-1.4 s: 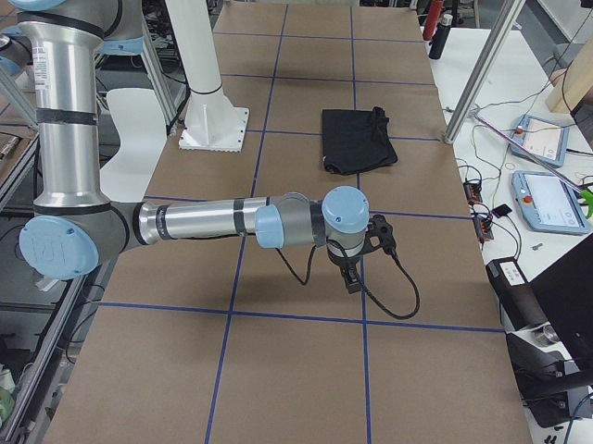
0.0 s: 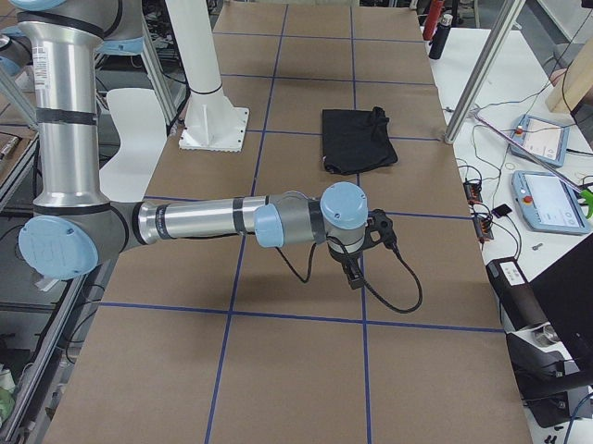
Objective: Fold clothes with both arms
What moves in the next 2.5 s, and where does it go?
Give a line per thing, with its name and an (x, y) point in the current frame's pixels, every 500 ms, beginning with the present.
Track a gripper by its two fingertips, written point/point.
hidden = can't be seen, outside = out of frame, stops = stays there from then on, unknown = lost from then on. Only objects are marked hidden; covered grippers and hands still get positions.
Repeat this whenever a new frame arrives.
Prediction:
robot's right gripper: (340, 250)/(352, 281) (341, 250)/(354, 280) (343, 251)/(358, 280) (341, 252)/(354, 282) (340, 253)/(351, 283) (334, 259)/(343, 290)

